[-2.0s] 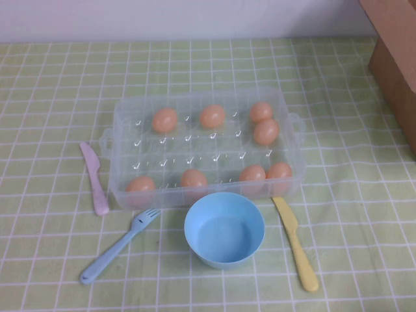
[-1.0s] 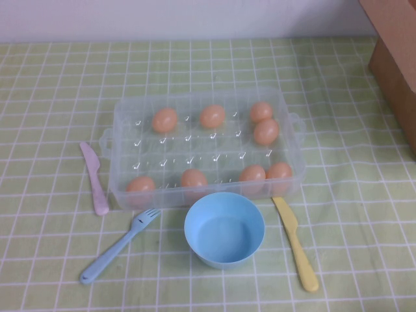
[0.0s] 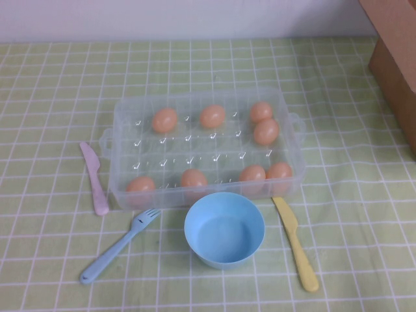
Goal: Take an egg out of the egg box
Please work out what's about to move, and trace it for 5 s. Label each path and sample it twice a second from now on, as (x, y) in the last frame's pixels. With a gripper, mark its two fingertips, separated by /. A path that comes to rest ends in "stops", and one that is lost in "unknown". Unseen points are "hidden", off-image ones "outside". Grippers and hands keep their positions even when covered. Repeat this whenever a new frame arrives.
brown egg: (252, 179) (252, 179) (252, 179) (252, 179) (252, 179) (252, 179) (252, 179) (253, 180) (247, 165) (241, 174) (239, 208)
robot's right gripper: outside outside outside (375, 157)/(375, 157) (276, 140)/(276, 139) (236, 167)/(268, 149) (236, 172)/(266, 157) (233, 183)/(261, 170) (235, 181)/(253, 171) (221, 112)/(243, 102) (221, 212)/(239, 195)

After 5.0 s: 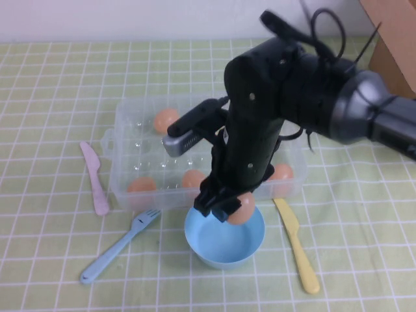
brown egg: (239, 208) (240, 222) (240, 237) (242, 231) stops
robot's right gripper: (221, 212)/(239, 195) (221, 227)/(245, 205) (216, 124)/(217, 123) (375, 97)/(375, 97) (415, 164)/(415, 164) (411, 238)/(411, 238) outside outside outside stops

